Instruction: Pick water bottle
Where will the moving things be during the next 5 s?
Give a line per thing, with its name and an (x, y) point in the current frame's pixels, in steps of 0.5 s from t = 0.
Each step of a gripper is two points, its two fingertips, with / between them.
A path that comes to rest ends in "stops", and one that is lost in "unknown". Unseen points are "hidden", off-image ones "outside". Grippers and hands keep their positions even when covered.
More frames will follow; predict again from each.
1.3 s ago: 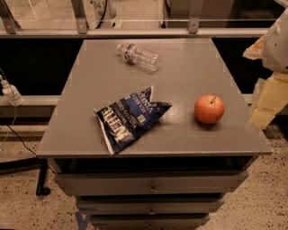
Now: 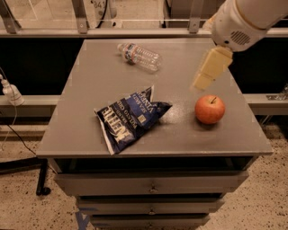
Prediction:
clear plastic water bottle: (140, 57) (140, 57) (140, 57) (140, 57) (140, 57) (140, 57) (140, 57) (140, 57) (140, 57) (138, 54) (135, 50)
robot gripper: (194, 90)/(204, 27) (173, 79)/(191, 18) (152, 68)/(177, 9) (145, 70)/(171, 15) (138, 71)/(165, 21) (130, 73)/(158, 29) (129, 76)/(153, 39) (130, 77)/(151, 44) (131, 73)/(149, 46) (132, 65)/(145, 46) (131, 58)/(142, 43)

